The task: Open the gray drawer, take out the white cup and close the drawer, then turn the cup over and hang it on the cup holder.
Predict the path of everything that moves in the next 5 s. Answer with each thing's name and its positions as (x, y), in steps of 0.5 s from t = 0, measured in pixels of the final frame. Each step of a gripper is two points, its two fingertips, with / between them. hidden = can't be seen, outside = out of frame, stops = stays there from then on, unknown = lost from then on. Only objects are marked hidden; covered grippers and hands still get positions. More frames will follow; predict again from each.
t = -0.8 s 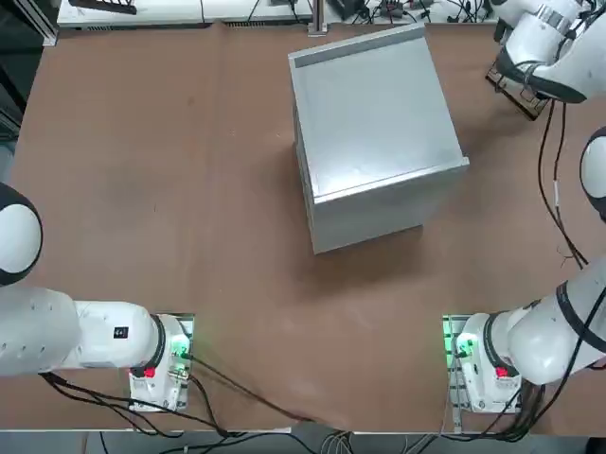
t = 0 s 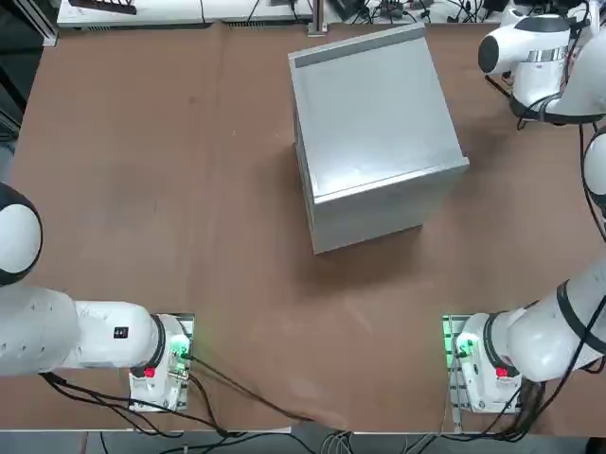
white cup: hidden (577, 18) (566, 28) (564, 29) (562, 30) (558, 31) (553, 31) (552, 32) (551, 34) (551, 39) (540, 55)
right gripper: outside (564, 19)/(581, 28) (555, 23)/(565, 36) (552, 23)/(563, 37) (550, 24)/(560, 37) (544, 25)/(555, 38) (538, 26)/(549, 38) (538, 27)/(548, 38) (538, 29)/(549, 41) (539, 33)/(550, 44) (530, 48)/(547, 61)

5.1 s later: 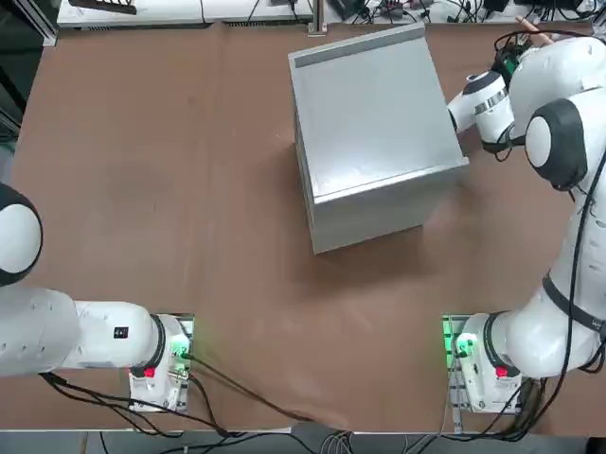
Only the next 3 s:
right gripper: (527, 52)/(546, 66) (526, 51)/(551, 64) (537, 53)/(556, 58) (547, 56)/(562, 52) (550, 52)/(569, 36) (537, 38)/(572, 26) (533, 27)/(570, 26)

